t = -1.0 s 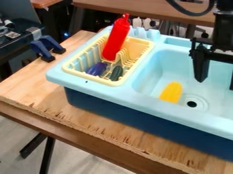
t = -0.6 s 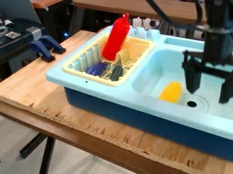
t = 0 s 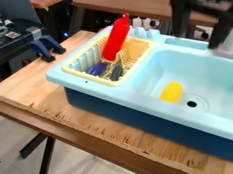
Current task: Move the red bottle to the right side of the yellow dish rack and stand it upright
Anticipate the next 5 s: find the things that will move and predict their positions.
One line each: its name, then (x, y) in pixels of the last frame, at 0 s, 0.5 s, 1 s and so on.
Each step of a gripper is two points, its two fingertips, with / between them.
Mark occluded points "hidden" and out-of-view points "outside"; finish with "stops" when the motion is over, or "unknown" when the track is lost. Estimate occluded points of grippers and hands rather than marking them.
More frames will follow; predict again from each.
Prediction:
red squeeze bottle: (117, 39) (117, 39) (117, 39) (117, 39) (117, 39) (117, 39) (117, 39) (117, 39) (117, 37) (117, 35) (125, 25)
black robot gripper: (177, 36)/(212, 48) (148, 8)/(181, 20) (121, 14)/(148, 25) (99, 28)/(122, 37) (100, 20)/(122, 30) (106, 10)/(128, 20) (104, 13)/(125, 22) (107, 20)/(127, 28) (112, 22)/(130, 29) (115, 21)/(129, 27) (125, 9)/(141, 16)

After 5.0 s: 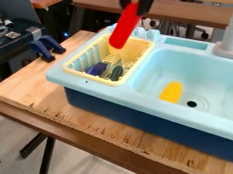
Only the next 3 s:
red squeeze bottle: (125, 25) (137, 29) (138, 33) (137, 38) (136, 43) stops
black robot gripper: (125, 9)/(141, 16) (134, 14)/(150, 20) (133, 20)/(147, 25) (130, 26)/(141, 29) (126, 32)/(135, 33) (138, 20)/(157, 24) (145, 12)/(170, 18)

